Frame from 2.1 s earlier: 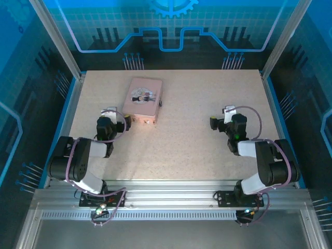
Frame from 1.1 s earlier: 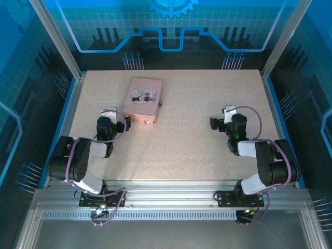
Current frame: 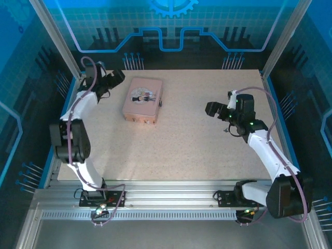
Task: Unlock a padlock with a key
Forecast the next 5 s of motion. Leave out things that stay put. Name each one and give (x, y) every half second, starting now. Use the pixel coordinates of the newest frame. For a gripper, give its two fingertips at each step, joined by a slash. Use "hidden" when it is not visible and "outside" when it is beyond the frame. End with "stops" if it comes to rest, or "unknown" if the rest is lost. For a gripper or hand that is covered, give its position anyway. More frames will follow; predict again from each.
pink tin box: (143, 101) (143, 101) (159, 109) (171, 116) (172, 117) (173, 117) (175, 119) (177, 121) (177, 118) stops
small blue padlock: (160, 103) (160, 103) (176, 115) (187, 124) (188, 125) (188, 125) (184, 132) (179, 138) (178, 135) stops
robot's left gripper: (108, 83)/(120, 75) (126, 87)/(137, 79) (145, 90)/(156, 86) (156, 100)/(170, 98) (144, 117)/(159, 114) (153, 125)/(166, 120) (149, 121)/(163, 115) (151, 113)/(166, 108) (148, 111)/(163, 105) (143, 112)/(158, 108) (162, 132)/(177, 134)
robot's right gripper: (210, 105)/(225, 111) (203, 115)/(219, 118) (200, 119)/(216, 123) (196, 113)/(212, 116) (190, 93)/(204, 97) (185, 97)/(196, 100) (190, 113)/(201, 116) (190, 121)/(202, 124) (189, 119)/(202, 123) (211, 115)/(223, 121) (224, 129)/(232, 133)

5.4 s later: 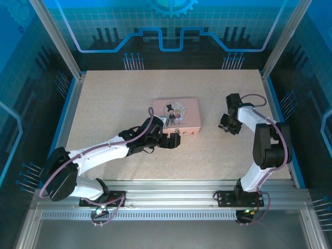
small silver keys: (226, 131) hidden hidden hidden (192, 112) (181, 114) (182, 114) (181, 114) (181, 115) stops
robot's left gripper: (162, 136)/(177, 138) (162, 137)/(177, 139) (163, 137)/(177, 138) (159, 125)/(173, 123) (167, 106)/(178, 107) (175, 105)/(181, 108) (182, 109)/(184, 112) (182, 111)/(183, 113) (181, 114)/(182, 114) (180, 115)/(180, 115) (180, 116)/(180, 116)
robot's right gripper: (224, 128)/(231, 132) (225, 131)/(229, 133) (227, 132)/(227, 132) (219, 113)/(219, 113) (188, 114)/(188, 114) (183, 115)/(183, 115) (182, 114)/(182, 114) (182, 115)/(183, 115) (183, 115)/(183, 115) (184, 117)/(184, 117) (185, 117)/(185, 117)

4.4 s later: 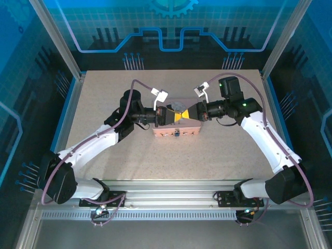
small silver keys: (181, 115) (182, 117) (181, 118) (181, 120) (181, 122) (180, 124) (182, 122) (183, 121) (183, 113) (179, 108) (177, 109)
robot's left gripper: (181, 114)/(181, 114) (180, 116)/(180, 116) (179, 117)/(179, 117) (178, 118)/(178, 118) (178, 121)/(178, 122) (179, 122)/(179, 122) (172, 114)/(177, 117) (159, 111)/(171, 108) (164, 110)/(171, 103) (174, 108)/(177, 99) (177, 105)/(179, 99)
robot's right gripper: (183, 116)/(184, 116) (184, 118)/(184, 118) (185, 118)/(187, 119) (189, 115)/(191, 117) (183, 118)/(185, 118) (182, 121)/(182, 121) (184, 120)/(184, 120) (188, 118)/(188, 118) (187, 112)/(187, 111) (182, 103)/(183, 102) (182, 107)/(183, 107)

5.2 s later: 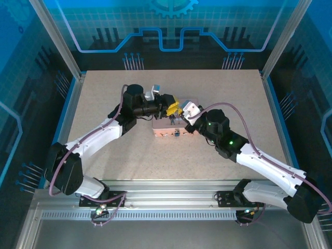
small silver keys: (177, 109) (173, 109) (169, 109) (166, 109) (169, 110) (171, 109) (170, 108) (168, 108) (168, 108) (171, 111) (173, 114)
robot's left gripper: (177, 104)/(179, 100) (178, 102)/(178, 102) (171, 101)/(171, 101) (163, 106)/(163, 106) (166, 106)/(166, 106) (169, 102)/(169, 102) (168, 100)/(168, 100) (165, 99)/(166, 99) (164, 98)/(164, 98) (157, 103)/(163, 100) (167, 110)/(171, 107)
robot's right gripper: (181, 108)/(182, 108) (180, 109)/(181, 109) (180, 117)/(190, 108) (191, 112)/(203, 112) (179, 110)/(183, 115) (176, 105)/(177, 109) (172, 103)/(172, 105) (169, 106)/(169, 107) (169, 106)/(169, 106) (173, 108)/(173, 108) (176, 115)/(176, 115)

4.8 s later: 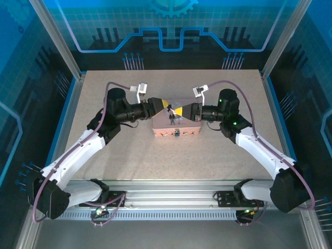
small silver keys: (173, 112) (174, 118) (174, 119) (174, 118) (175, 115) (174, 115) (174, 115) (181, 115) (185, 116) (189, 118) (192, 122)
robot's left gripper: (162, 105)/(167, 102) (169, 111)/(172, 109) (172, 113)/(173, 113) (172, 113)/(172, 113) (172, 109)/(172, 109) (172, 108)/(172, 108) (172, 108)/(173, 108) (165, 114)/(170, 111) (162, 127)/(171, 125) (160, 137)/(171, 135) (154, 129)/(166, 127)
robot's right gripper: (176, 110)/(176, 110) (176, 116)/(176, 116) (176, 117)/(176, 117) (178, 114)/(180, 115) (178, 112)/(180, 113) (176, 113)/(176, 113) (176, 113)/(176, 113) (184, 113)/(185, 113) (189, 115)/(189, 115) (194, 117)/(194, 118) (195, 120)/(195, 120)

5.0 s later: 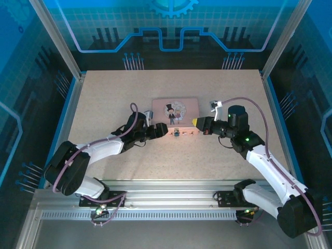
small silver keys: (192, 122) (193, 122) (196, 108) (199, 96) (200, 90) hidden hidden hidden hidden hidden hidden
robot's left gripper: (154, 130)/(166, 127) (152, 129)/(166, 126) (157, 138)/(171, 139) (165, 136)/(178, 137) (170, 132)/(183, 134) (176, 130)/(188, 134) (179, 130)/(190, 135) (175, 128)/(189, 133) (177, 127)/(187, 130) (170, 125)/(181, 128) (171, 126)/(184, 131)
robot's right gripper: (195, 120)/(195, 120) (196, 120)/(197, 120) (198, 116)/(198, 116) (203, 96)/(203, 96) (203, 90)/(203, 91) (200, 93)/(200, 93) stops

